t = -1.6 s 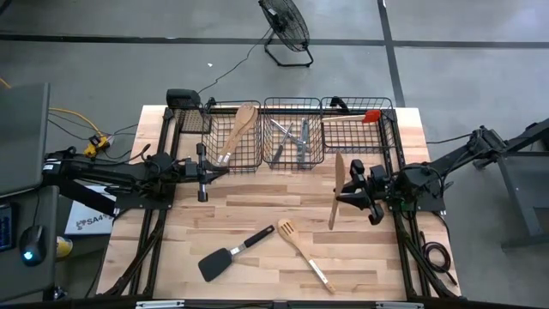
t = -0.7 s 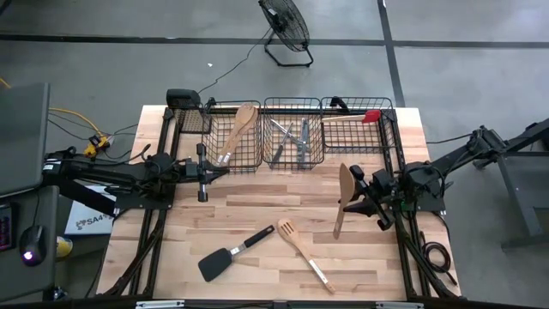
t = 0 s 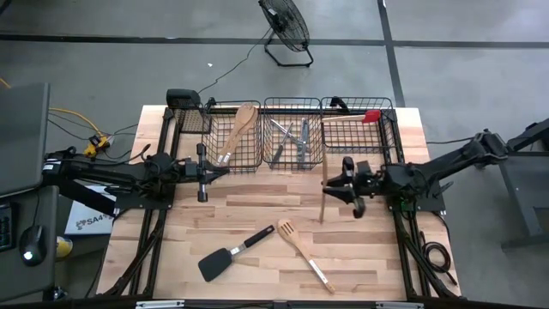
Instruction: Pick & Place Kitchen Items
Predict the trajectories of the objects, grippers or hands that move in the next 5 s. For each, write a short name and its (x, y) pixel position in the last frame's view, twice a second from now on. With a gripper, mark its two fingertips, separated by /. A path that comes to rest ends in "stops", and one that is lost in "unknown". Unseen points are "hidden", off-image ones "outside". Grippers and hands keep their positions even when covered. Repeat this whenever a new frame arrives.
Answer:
flat wooden spatula: (323, 183) (314, 171) (308, 157) (314, 140) (308, 136) (301, 136) (301, 136) (300, 135) (294, 132) (280, 127) (266, 121)
robot's left gripper: (230, 171)/(230, 171) (232, 168)/(231, 178) (254, 165)/(255, 176) (281, 162)/(282, 173) (289, 157)/(291, 167) (284, 154)/(287, 164) (283, 157)/(286, 166) (282, 162)/(283, 164) (281, 164)/(282, 165) (279, 164)/(279, 165) (250, 154)/(251, 155)
robot's right gripper: (323, 190)/(322, 186) (309, 180)/(309, 175) (305, 156)/(306, 153) (311, 143)/(313, 142) (299, 145)/(302, 143) (295, 146)/(299, 144) (294, 144)/(297, 142) (295, 141)/(299, 140) (294, 145)/(297, 143) (301, 153)/(313, 147) (308, 157)/(323, 151)

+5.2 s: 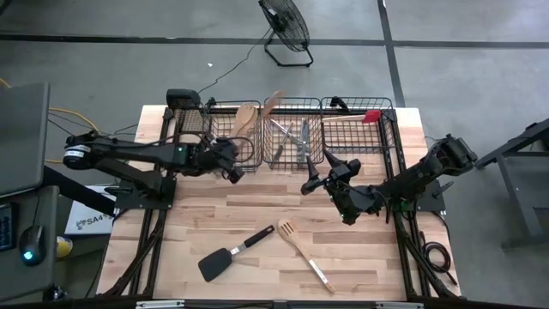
flat wooden spatula: (259, 116) (243, 112) (240, 117) (241, 119) (242, 121) (242, 122) (241, 123) (241, 123) (242, 132) (242, 138) (242, 138)
robot's left gripper: (238, 151)/(239, 152) (222, 148)/(223, 149) (217, 155)/(218, 155) (220, 157)/(221, 158) (222, 159)/(223, 160) (221, 159)/(222, 159) stops

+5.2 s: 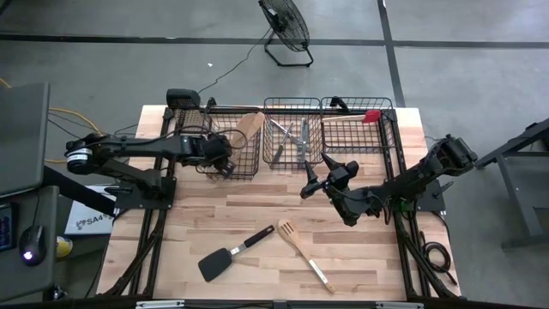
robot's left gripper: (219, 154)/(224, 158) (219, 150)/(224, 154) (220, 149)/(225, 153) (226, 151)/(230, 156) (230, 161)/(233, 167) (231, 175)/(232, 183) (230, 197)/(231, 205) (233, 221)/(233, 228) (239, 234)/(241, 241) (241, 238)/(243, 245) (242, 242)/(245, 249)
robot's right gripper: (306, 161)/(320, 154) (306, 161)/(320, 154) (306, 163)/(320, 156) (303, 180)/(316, 169) (309, 201)/(321, 186) (293, 246)/(295, 228) (302, 228)/(309, 215) (309, 235)/(315, 221) (312, 240)/(317, 225) stops

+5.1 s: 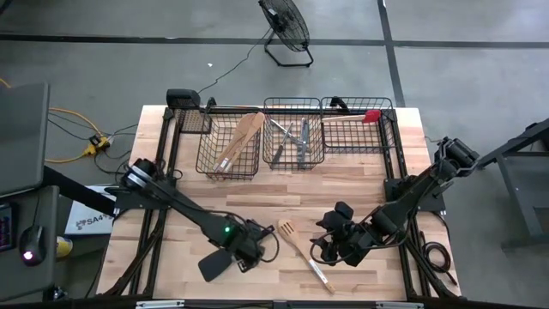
black spatula: (232, 255) (232, 255) (232, 255) (232, 255) (230, 253) (234, 242) (248, 226) (266, 208) (275, 196) (279, 191) (280, 190)
robot's left gripper: (242, 242)/(245, 249) (239, 242)/(243, 249) (237, 245)/(241, 256) (232, 246)/(236, 257) (232, 250)/(233, 253) (231, 237)/(232, 240) (251, 225)/(251, 229) (268, 203)/(269, 207) (276, 191)/(278, 194) (278, 183)/(280, 186) (280, 183)/(281, 186)
robot's right gripper: (311, 240)/(317, 225) (312, 240)/(317, 225) (312, 241)/(317, 226) (312, 241)/(317, 227) (312, 241)/(317, 227) (312, 242)/(316, 227) (315, 235)/(321, 219) (317, 224)/(325, 210) (318, 206)/(328, 195) (309, 208)/(320, 194) (300, 201)/(311, 187)

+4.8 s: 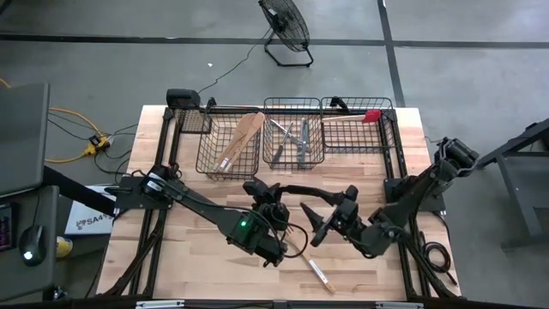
black spatula: (280, 190) (280, 190) (280, 190) (281, 191) (297, 186) (319, 167) (345, 139) (353, 126) (358, 117) (352, 127) (354, 130)
robot's left gripper: (280, 183)/(281, 186) (280, 183)/(281, 186) (280, 184)/(282, 187) (279, 184)/(282, 190) (278, 184)/(282, 193) (259, 176)/(263, 185) (253, 170)/(259, 180) (288, 182)/(290, 193) (318, 182)/(317, 193) (311, 148)/(311, 159) (283, 133)/(283, 144)
robot's right gripper: (303, 203)/(315, 189) (305, 195)/(313, 186) (306, 191)/(308, 189) (305, 192)/(307, 190) (308, 188)/(311, 186) (326, 172)/(329, 169) (342, 138)/(345, 136) (348, 116)/(352, 115) (350, 108)/(353, 107) (341, 119)/(343, 117) (351, 129)/(352, 127)

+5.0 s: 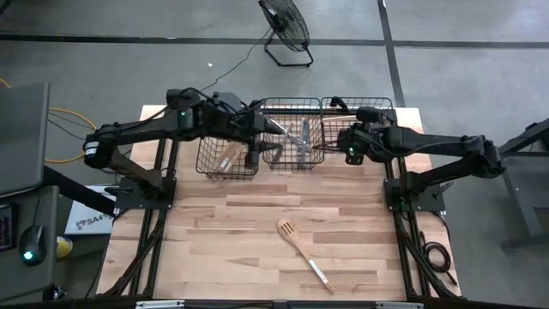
red silicone spatula: (355, 118) (354, 111) stops
robot's left gripper: (283, 133)/(283, 144) (281, 139)/(280, 150) (279, 142)/(278, 153) (278, 142)/(278, 153) (276, 144)/(276, 155) (269, 141)/(268, 152) (261, 144)/(261, 155) (253, 149)/(254, 159) (253, 160)/(252, 172) (250, 179)/(248, 191) (246, 190)/(245, 202)
robot's right gripper: (351, 129)/(352, 127) (341, 129)/(341, 126) (339, 134)/(338, 131) (339, 134)/(336, 130) (334, 132)/(332, 128) (336, 128)/(337, 123) (335, 147)/(338, 140) (337, 193)/(339, 182) (339, 227)/(341, 218) (328, 263)/(329, 255) (328, 284)/(330, 277)

